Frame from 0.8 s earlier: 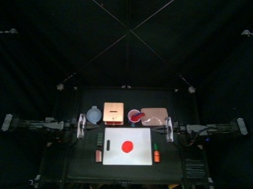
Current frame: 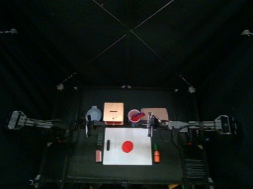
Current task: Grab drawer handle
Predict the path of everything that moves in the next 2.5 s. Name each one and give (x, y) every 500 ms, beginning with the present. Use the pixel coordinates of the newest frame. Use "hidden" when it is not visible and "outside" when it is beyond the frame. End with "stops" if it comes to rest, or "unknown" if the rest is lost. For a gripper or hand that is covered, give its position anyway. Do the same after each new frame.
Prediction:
robot's left gripper: (101, 125) (103, 122) (107, 127) (110, 128) (113, 125) (113, 123)
robot's right gripper: (139, 124) (127, 119) (115, 115) (111, 115) stops

